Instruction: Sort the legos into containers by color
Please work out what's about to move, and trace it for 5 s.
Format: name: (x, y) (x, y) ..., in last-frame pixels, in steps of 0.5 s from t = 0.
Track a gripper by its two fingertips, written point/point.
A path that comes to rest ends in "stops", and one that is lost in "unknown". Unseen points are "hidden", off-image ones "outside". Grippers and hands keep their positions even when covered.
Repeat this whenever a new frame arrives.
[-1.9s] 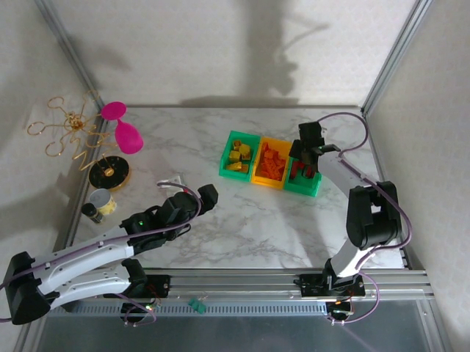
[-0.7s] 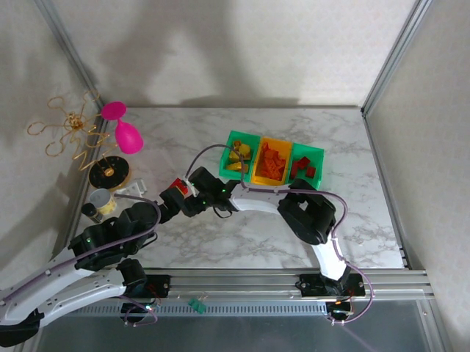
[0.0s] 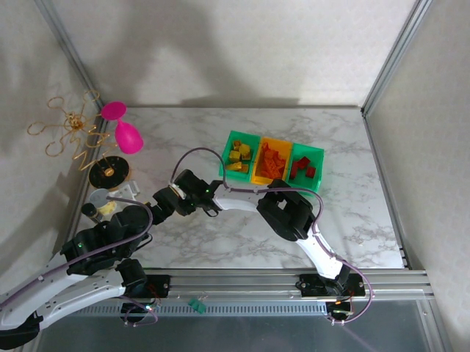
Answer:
small red lego: hidden (180, 203) (207, 187) (269, 178) hidden (300, 180) stops
robot's left gripper: (150, 202)/(171, 189) (150, 202)/(171, 189) (154, 202)/(176, 190) (178, 202)/(202, 191) (190, 198)/(214, 189) (183, 197)/(206, 187) (167, 202)/(190, 191) (156, 204)/(179, 191) (153, 203)/(175, 191) stops
robot's right gripper: (179, 207)/(187, 199) (183, 210)/(188, 205) (209, 197)/(215, 193) (277, 165)/(284, 166) (298, 169)/(307, 171) (280, 163)/(297, 165) (220, 185)/(238, 180) (187, 198)/(205, 189) (176, 200)/(191, 190) (176, 195)/(186, 188) (184, 194)/(192, 188)

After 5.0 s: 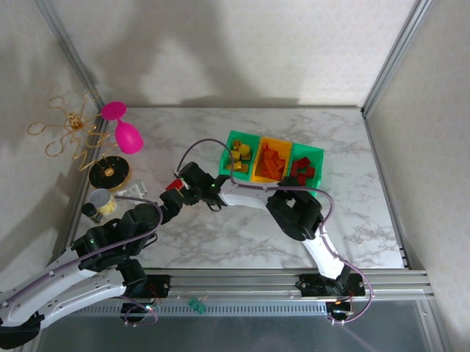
robot's left gripper: (153, 203)/(175, 191) (167, 199)/(190, 188) (194, 192)/(217, 183) (199, 190)/(222, 183) (190, 189)/(213, 181) (167, 194)/(190, 183) (145, 193)/(167, 180) (145, 195)/(168, 182) stops
robot's right gripper: (184, 194)/(191, 188) (224, 173)/(234, 169) (295, 154)/(305, 156) (301, 161)/(313, 164) (287, 150)/(306, 154) (223, 173)/(244, 168) (181, 189)/(200, 176) (168, 189)/(186, 174) (163, 192)/(180, 177) (164, 192)/(177, 180) (171, 190)/(184, 180)

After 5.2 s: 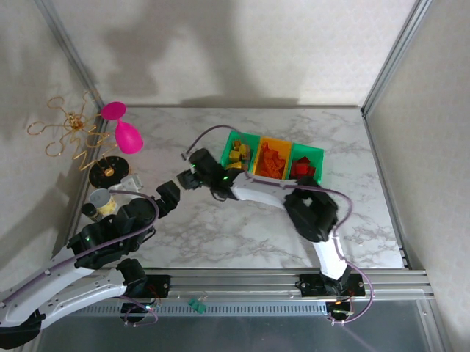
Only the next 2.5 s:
dark spice jar: (93, 213) (93, 213) (93, 213) (93, 213) (93, 213) (77, 265)
robot's left gripper: (149, 195)/(172, 183) (181, 190)/(205, 181) (202, 189)/(225, 183) (193, 184)/(217, 176) (124, 170)/(149, 155) (121, 180)/(146, 169)
robot's right gripper: (183, 176)/(197, 167) (268, 150)/(284, 152) (301, 159)/(317, 165) (302, 148)/(326, 156) (333, 172)/(357, 185) (319, 167)/(344, 173)

